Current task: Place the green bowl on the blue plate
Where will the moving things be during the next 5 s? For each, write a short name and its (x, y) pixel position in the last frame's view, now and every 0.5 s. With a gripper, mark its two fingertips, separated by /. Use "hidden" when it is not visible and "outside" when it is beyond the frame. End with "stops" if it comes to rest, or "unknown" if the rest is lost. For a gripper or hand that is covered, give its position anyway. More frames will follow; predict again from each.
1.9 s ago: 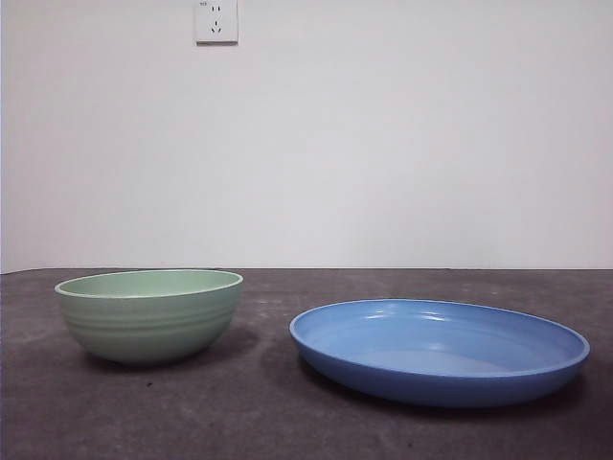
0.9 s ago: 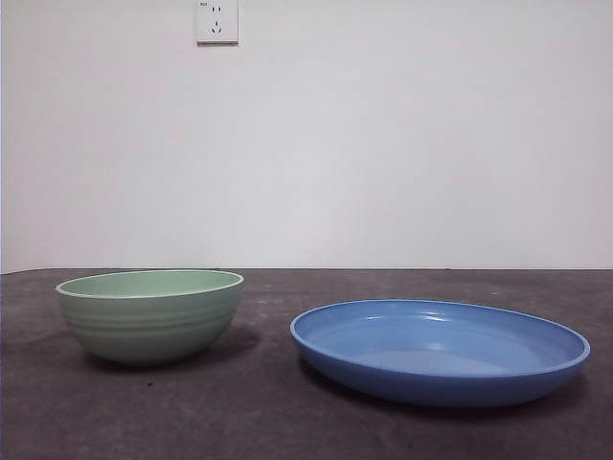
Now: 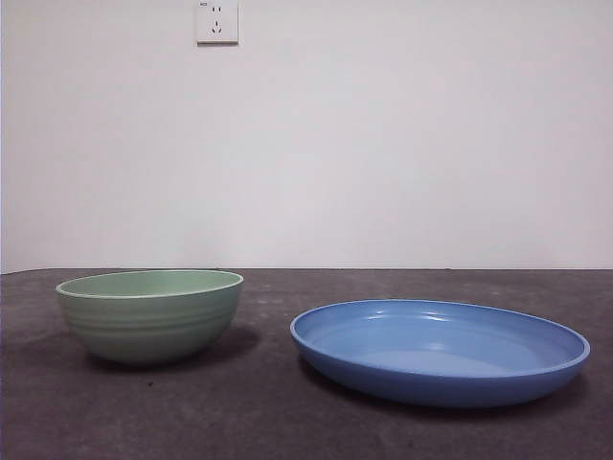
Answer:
green bowl: (149, 316) (149, 316) (149, 316) (149, 316) (149, 316) (149, 316) (149, 316) (141, 316) (138, 302) (199, 254) (332, 252)
left gripper: outside outside outside outside (1, 240)/(92, 213) (6, 308)/(107, 285) (17, 330)/(115, 315) (46, 326)/(82, 320) (69, 301)/(80, 300) (134, 241)/(144, 240) (263, 240)/(273, 238)

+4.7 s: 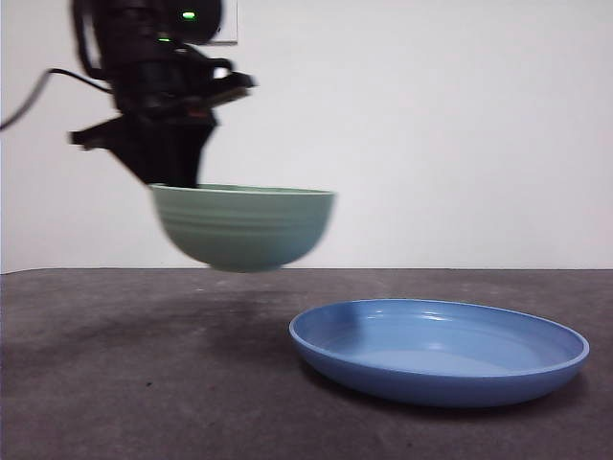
green bowl: (243, 227) (386, 268) (433, 317) stops
left gripper: (178, 213)/(188, 211) (315, 258)/(325, 256) (352, 307)/(365, 304) (322, 256)/(383, 242) (273, 151)/(361, 120) (230, 45)/(316, 0) outside outside outside outside outside
right gripper: outside outside outside outside outside outside outside outside outside (545, 121)/(611, 158) (532, 224)/(605, 252)

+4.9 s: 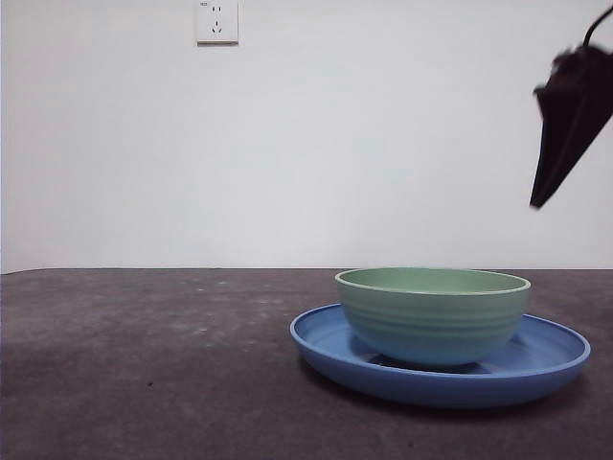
green bowl: (433, 317) (433, 317) (431, 315) (397, 290) (319, 268) (267, 299) (267, 315) stops
blue plate: (440, 353) (440, 353) (439, 351) (404, 324) (319, 303) (264, 335) (262, 351) stops
right gripper: (533, 208)/(611, 240) (525, 287)/(574, 302) (522, 336)/(544, 339) (495, 310)/(503, 312) (419, 289)/(428, 291) (366, 314)/(387, 323) (359, 274)/(407, 302) (445, 93)/(528, 141) outside outside outside

